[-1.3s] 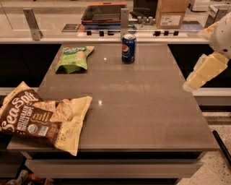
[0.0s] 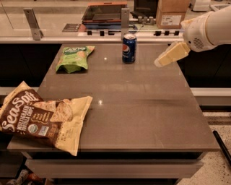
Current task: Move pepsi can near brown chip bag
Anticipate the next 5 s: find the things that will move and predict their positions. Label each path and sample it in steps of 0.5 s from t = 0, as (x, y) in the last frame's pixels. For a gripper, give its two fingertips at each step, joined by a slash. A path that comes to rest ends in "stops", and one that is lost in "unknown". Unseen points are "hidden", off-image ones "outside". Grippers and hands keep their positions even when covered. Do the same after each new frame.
robot gripper with yellow fingers: (157, 64)/(182, 23) (153, 61)/(179, 23) (150, 59)/(175, 22) (146, 56)/(171, 21) (139, 54)/(163, 24) (132, 53)/(156, 27) (126, 52)/(151, 28) (121, 51)/(146, 29) (117, 51)/(143, 31) (116, 50)/(137, 34) (117, 47)/(130, 36)

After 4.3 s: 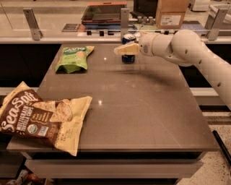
blue pepsi can: (129, 49) (128, 49) (125, 50) (124, 50) (124, 50) (125, 48) (129, 45) (127, 48) (125, 51) (123, 55) (120, 62)
robot gripper with yellow fingers: (116, 51)/(140, 33) (117, 48)/(132, 35) (118, 45)/(127, 38) (117, 45)/(126, 38) (117, 45)/(125, 38) (117, 43)/(126, 36) (121, 40)/(130, 32) (119, 43)/(128, 34) (117, 46)/(126, 36) (115, 51)/(124, 39) (110, 58)/(121, 44)

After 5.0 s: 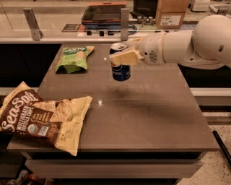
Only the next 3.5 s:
blue pepsi can: (120, 62) (118, 71) (115, 81) (112, 90) (108, 97) (106, 98) (105, 99) (104, 99)
robot gripper with yellow fingers: (110, 58)/(121, 44) (108, 67)/(119, 53) (105, 79)/(116, 63) (101, 89)/(112, 72) (97, 96)/(108, 79) (95, 97)/(107, 80) (94, 99)/(106, 81) (93, 98)/(105, 81)

